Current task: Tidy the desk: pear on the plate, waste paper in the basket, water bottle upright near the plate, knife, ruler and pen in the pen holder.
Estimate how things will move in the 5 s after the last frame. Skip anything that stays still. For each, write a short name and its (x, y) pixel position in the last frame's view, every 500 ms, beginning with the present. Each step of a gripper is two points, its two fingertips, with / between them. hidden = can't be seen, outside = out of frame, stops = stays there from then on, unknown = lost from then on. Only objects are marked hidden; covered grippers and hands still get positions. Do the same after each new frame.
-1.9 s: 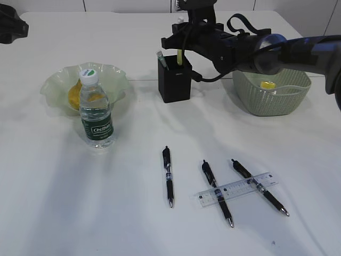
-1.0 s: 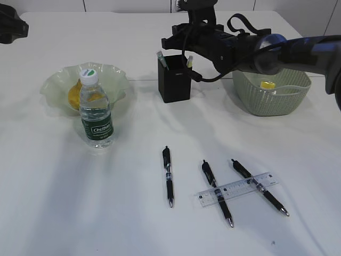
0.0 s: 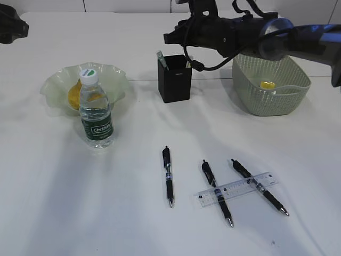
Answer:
robot's left gripper: outside/(24, 29) outside/(24, 29) outside/(24, 29) outside/(25, 29) (0, 26)/(25, 29) (0, 26)/(25, 28) (1, 26)/(26, 28) (2, 31)/(26, 33) (2, 37)/(27, 38) (2, 41)/(27, 42) (2, 45)/(27, 47)
robot's right gripper: (179, 32)/(185, 30) (183, 18)/(190, 17) (189, 13)/(196, 11) outside outside outside outside (262, 22)/(272, 17) (264, 68)/(274, 62) (283, 122)/(292, 118) (293, 117)/(304, 113)

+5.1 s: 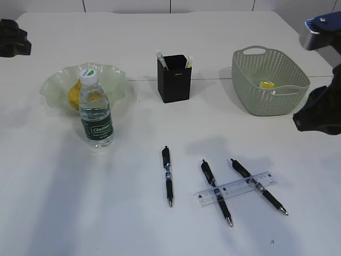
robot's left gripper: (2, 47)/(27, 48) (1, 54)/(26, 56) (1, 57)/(26, 59) (0, 62)/(25, 63) outside/(24, 67) outside/(22, 68) outside/(21, 69) outside/(18, 73) outside/(17, 74) outside/(13, 79) outside/(15, 74)
robot's right gripper: (299, 122)/(309, 118) (306, 144)/(316, 140) (312, 153)/(320, 146) (297, 149)/(303, 141) (287, 141)/(288, 131) (267, 130)/(268, 121) (260, 145)/(261, 136) (253, 146)/(251, 136) (245, 155)/(244, 145) (233, 157)/(233, 148) (231, 163)/(232, 146)

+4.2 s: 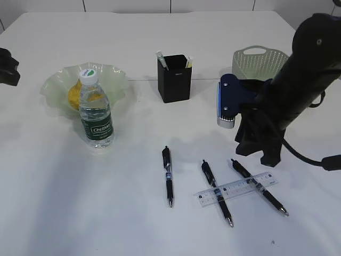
robot's right gripper: (241, 153)/(240, 143) (232, 159)/(232, 150) (236, 168)/(237, 148) (254, 174)/(251, 153) (258, 175)/(248, 153) (254, 192)/(242, 171) (245, 192)/(234, 172) (241, 191)/(230, 170) (240, 194)/(230, 173) (239, 200)/(229, 180) (237, 201)/(227, 182)

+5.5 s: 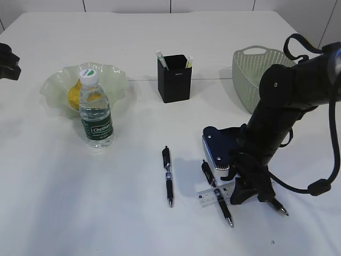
robot's right gripper: (235, 202)/(226, 182) (234, 204)/(225, 184) (227, 204)/(220, 184) (226, 204)/(219, 184) (233, 204)/(224, 184) (234, 204)/(226, 184) (234, 207)/(227, 187) (232, 203)/(225, 184) (230, 199)/(226, 185) (226, 198)/(222, 185) (223, 199)/(220, 186)

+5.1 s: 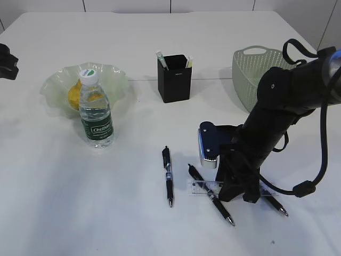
clear plastic ruler: (233, 188) (233, 188) (232, 182) (228, 164) (216, 134) (201, 103) (192, 64) (200, 32) (199, 20) (193, 21) (186, 21)
robot's left gripper: outside/(12, 73) outside/(12, 73) outside/(11, 73) outside/(11, 73) outside/(11, 73) outside/(11, 73) outside/(12, 69) outside/(14, 62) outside/(15, 58) stops
robot's right gripper: (223, 199)/(220, 186) (223, 199)/(220, 186) (222, 191)/(219, 178) (215, 173)/(214, 161) (204, 141)/(204, 130) (188, 107)/(192, 97) (180, 65)/(188, 57) (190, 25)/(201, 20) (188, 17)/(200, 15) (182, 13)/(194, 10) (177, 14)/(188, 11)

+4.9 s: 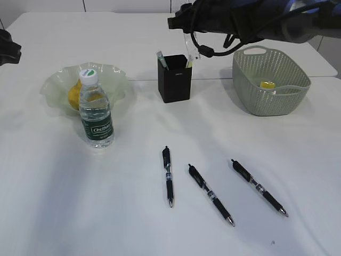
clear plastic ruler: (188, 23) (179, 16) (175, 25) (173, 29) (172, 34) (172, 36) (173, 35) (176, 34) (176, 33) (175, 35) (174, 35)
robot's left gripper: outside/(15, 56) outside/(15, 56) outside/(15, 55) outside/(17, 53) outside/(17, 52) outside/(18, 50) stops
robot's right gripper: (178, 18)/(190, 15) (170, 10)/(181, 8) (167, 17)/(177, 15) (165, 19)/(175, 18) (165, 29)/(175, 27) (165, 28)/(175, 26) (166, 27)/(176, 25) stops

